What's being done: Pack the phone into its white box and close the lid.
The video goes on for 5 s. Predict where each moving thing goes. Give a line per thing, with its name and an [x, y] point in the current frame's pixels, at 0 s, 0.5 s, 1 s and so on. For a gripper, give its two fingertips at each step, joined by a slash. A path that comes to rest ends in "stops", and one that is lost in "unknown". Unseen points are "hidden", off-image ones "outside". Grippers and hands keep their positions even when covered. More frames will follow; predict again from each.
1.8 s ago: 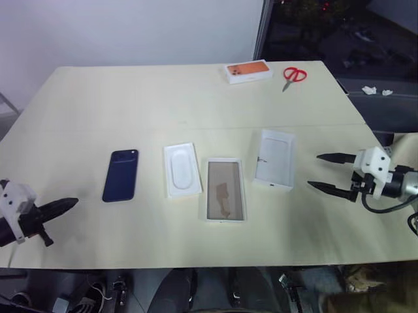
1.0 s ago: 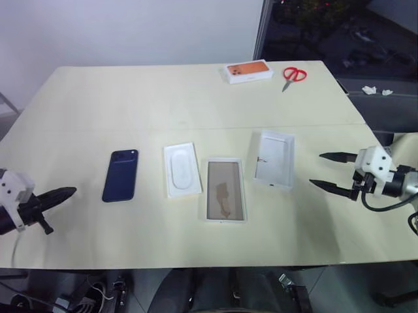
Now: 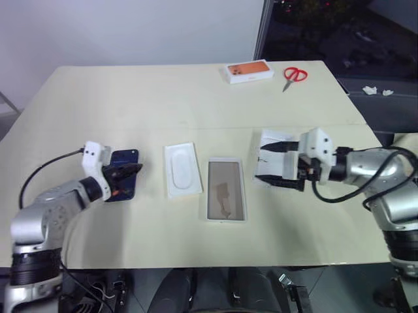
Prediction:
white moulded insert tray: [182, 170] [191, 167] [193, 167] [195, 169] [196, 171] [194, 173] [187, 171] [183, 170] [186, 170] [191, 169] [195, 169]
left gripper: [142, 164]/[141, 167] [179, 171]/[180, 173] [171, 168]/[170, 171] [181, 169]/[178, 172] [187, 171]/[185, 174] [185, 172]/[182, 175] [180, 167]/[177, 171] [180, 162]/[176, 167] [183, 166]/[179, 170] [180, 168]/[177, 172] [177, 170]/[174, 173]
right gripper: [260, 148]/[255, 176] [236, 149]/[230, 178] [237, 153]/[231, 182] [236, 152]/[230, 180] [236, 150]/[229, 179] [236, 150]/[229, 179] stops

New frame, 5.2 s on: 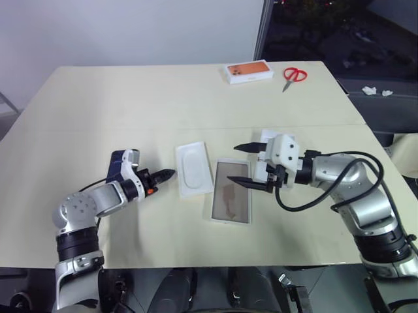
white moulded insert tray: [195, 169] [196, 169] [197, 170] [200, 167] [201, 153] [220, 169] [228, 180] [233, 188] [233, 190] stops
left gripper: [175, 171]/[172, 174] [181, 165]/[178, 170] [191, 164]/[185, 170] [188, 166]/[185, 170] [189, 153]/[187, 156] [208, 166]/[205, 168] [216, 176]/[214, 179] [214, 174]/[210, 178] [187, 162]/[191, 166] [167, 153]/[182, 159] [167, 153]/[183, 159]
right gripper: [233, 148]/[227, 177] [233, 148]/[226, 176] [233, 147]/[226, 175] [233, 147]/[226, 175] [257, 136]/[247, 162] [255, 142]/[245, 167] [256, 142]/[247, 167] [254, 143]/[245, 168] [244, 158]/[239, 174] [234, 188]/[234, 190] [232, 208]/[232, 210]

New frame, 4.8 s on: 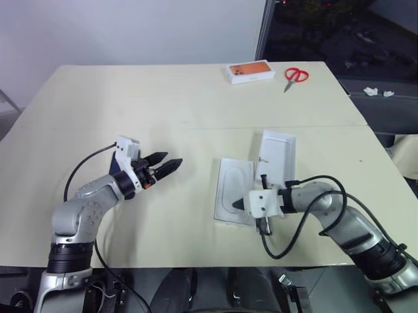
white moulded insert tray: [234, 191] [234, 194] [234, 196] [233, 196] [233, 196] [233, 196] [233, 196] [233, 196] [233, 196] [231, 195] [223, 189]
white box base with brown interior: [234, 192] [234, 195] [234, 197] [233, 197] [233, 197] [233, 197] [233, 197] [233, 197] [233, 197] [231, 196] [223, 190]
left gripper: [168, 153]/[183, 159] [167, 153]/[182, 160] [167, 154]/[182, 160] [167, 154]/[183, 161] [171, 161]/[186, 170] [176, 170]/[190, 181] [181, 176]/[193, 190] [186, 175]/[198, 190] [195, 181]/[203, 192] [206, 185]/[208, 189] [206, 181]/[206, 184]
right gripper: [233, 204]/[233, 206] [231, 213]/[231, 215] [225, 192]/[225, 194] [229, 181]/[230, 183] [230, 179]/[231, 181] [229, 178]/[230, 180] [233, 176]/[233, 178] [251, 182]/[252, 184] [257, 199]/[257, 201] [249, 200]/[249, 202] [242, 193]/[242, 195]

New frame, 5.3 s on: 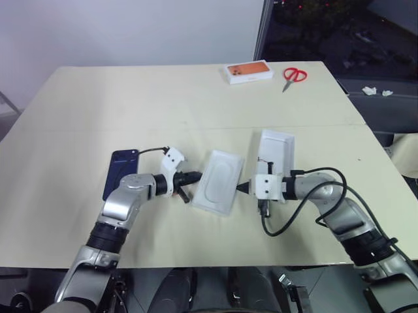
white moulded insert tray: [218, 182] [211, 177] stops
white box base with brown interior: [218, 183] [211, 177] stops
dark blue phone: [121, 175] [121, 175] [120, 176] [117, 177] [116, 177] [116, 177] [128, 176] [143, 181] [145, 182] [148, 183] [150, 183]
left gripper: [202, 173]/[202, 176] [195, 174]/[195, 177] [188, 171]/[186, 173] [157, 165]/[157, 168] [124, 165]/[126, 169] [100, 166]/[95, 171] [121, 167]/[117, 173] [137, 171]/[132, 176] [138, 173]/[133, 179] [140, 176]/[136, 182] [144, 178]/[139, 184]
right gripper: [236, 187]/[236, 189] [229, 175]/[229, 177] [231, 170]/[231, 172] [215, 157]/[215, 159] [195, 156]/[195, 158] [152, 160]/[152, 162] [157, 170]/[157, 172] [157, 178]/[157, 181] [159, 178]/[159, 181] [162, 178]/[162, 181] [163, 179]/[163, 182]

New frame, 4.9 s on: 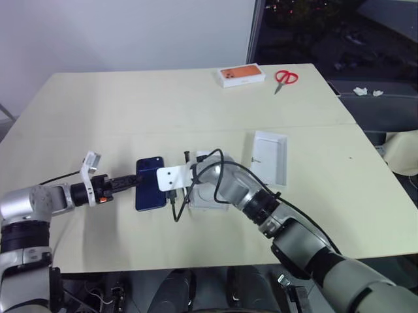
white moulded insert tray: [210, 180] [210, 180] [208, 180] [207, 180] [207, 180] [210, 179] [212, 179] [214, 178] [214, 178] [219, 177] [219, 177]
white box base with brown interior: [210, 181] [210, 181] [208, 181] [207, 181] [207, 181] [210, 180] [212, 179] [214, 179] [214, 179] [219, 179] [219, 179]
dark blue phone: [151, 184] [145, 178] [142, 178] [136, 182] [143, 186] [146, 182] [143, 173] [175, 153] [208, 165] [217, 175] [219, 176]
left gripper: [142, 178]/[138, 184] [151, 176]/[143, 184] [151, 177]/[143, 186] [150, 181]/[140, 189] [149, 189]/[144, 194] [150, 187]/[145, 192] [143, 177]/[140, 181] [176, 156]/[174, 160] [208, 170]/[205, 173] [216, 171]/[213, 175] [215, 172]/[210, 178]
right gripper: [164, 179]/[164, 181] [160, 182]/[160, 185] [158, 183]/[158, 186] [153, 183]/[153, 186] [159, 185]/[159, 187] [162, 183]/[162, 185] [161, 140]/[159, 147] [229, 151]/[225, 184] [248, 149]/[245, 181] [245, 149]/[240, 180] [244, 147]/[238, 178]

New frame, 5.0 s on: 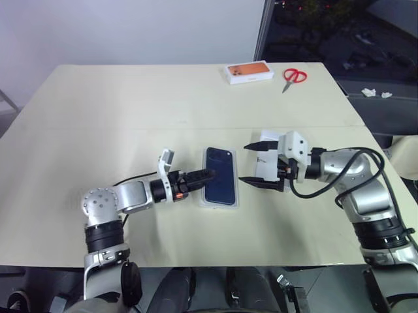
white moulded insert tray: [219, 177] [219, 177] [219, 177] [219, 177] [219, 177] [219, 177] [210, 179] [193, 185] [215, 192] [220, 194] [225, 197]
white box base with brown interior: [219, 179] [219, 179] [219, 179] [219, 179] [219, 179] [219, 179] [210, 180] [193, 186] [215, 193] [220, 195] [225, 197]
dark blue phone: [219, 176] [218, 177] [218, 177] [218, 177] [218, 177] [219, 177] [210, 178] [193, 184] [214, 192] [219, 194] [224, 197]
left gripper: [215, 172]/[210, 178] [199, 164]/[194, 169] [186, 159]/[182, 163] [190, 156]/[188, 159] [190, 162]/[189, 164] [193, 178]/[192, 180] [192, 179]/[191, 182] [175, 186]/[175, 188] [192, 189]/[193, 192] [181, 180]/[187, 186] [170, 170]/[182, 180]
right gripper: [244, 147]/[238, 178] [240, 149]/[236, 179] [236, 149]/[231, 179] [233, 161]/[233, 165] [239, 165]/[240, 167] [238, 175]/[238, 177] [227, 178]/[227, 180] [211, 185]/[211, 187] [234, 191]/[234, 195] [245, 179]/[243, 192] [256, 167]/[252, 190]

